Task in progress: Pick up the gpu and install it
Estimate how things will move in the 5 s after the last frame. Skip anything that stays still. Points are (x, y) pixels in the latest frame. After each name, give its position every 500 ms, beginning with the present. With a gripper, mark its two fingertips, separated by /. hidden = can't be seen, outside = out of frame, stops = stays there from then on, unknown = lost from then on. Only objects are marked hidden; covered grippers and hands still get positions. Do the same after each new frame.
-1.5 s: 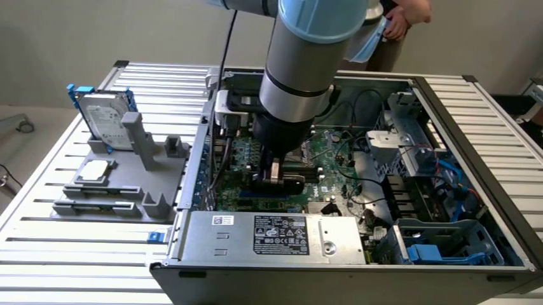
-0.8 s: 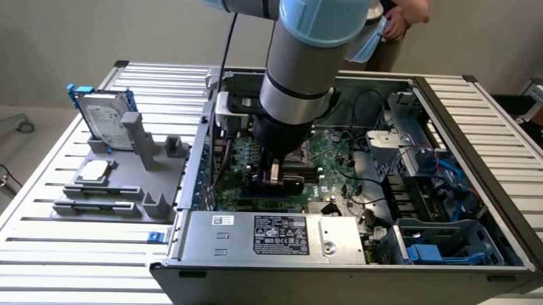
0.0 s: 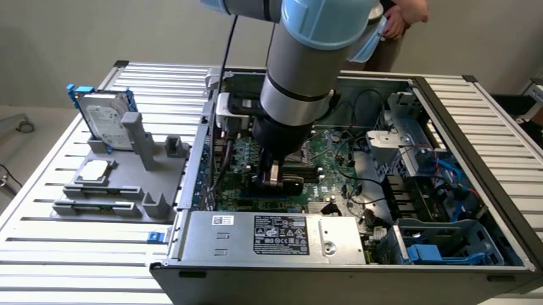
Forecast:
gripper: (261, 178)/(261, 186) (261, 178)/(261, 187) (261, 179)/(261, 187) (262, 178)/(261, 187) (262, 173)/(262, 191) (262, 167)/(262, 188) (263, 160)/(263, 182) (263, 157)/(263, 179) (263, 158)/(263, 172) (261, 162)/(261, 167) (261, 164)/(261, 164)

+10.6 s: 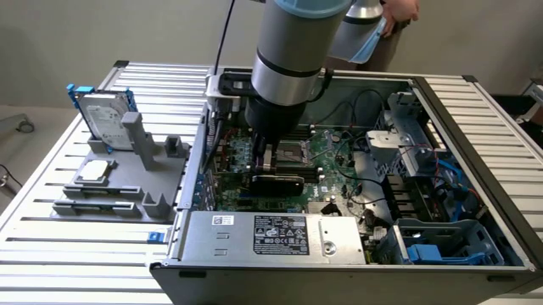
gripper: (256, 171)/(256, 172) (256, 172)/(256, 172) (257, 172)/(257, 172) (257, 172)/(257, 172) (257, 171)/(257, 172) (255, 169)/(255, 170) (248, 168)/(248, 169) (242, 168)/(242, 168) (237, 167)/(237, 167) (232, 167)/(232, 167) (227, 168)/(227, 168)

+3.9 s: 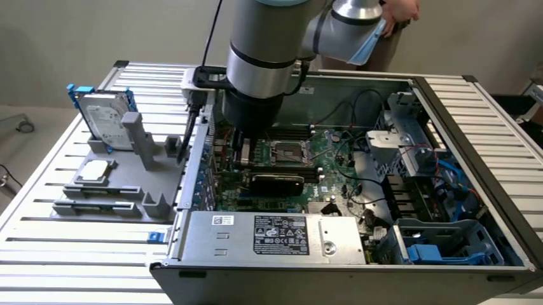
gripper: (238, 167)/(238, 167) (233, 167)/(233, 167) (228, 167)/(228, 168) (223, 170)/(223, 170) (223, 169)/(223, 169) (222, 167)/(222, 167) (221, 166)/(221, 167) (220, 167)/(220, 167) stops

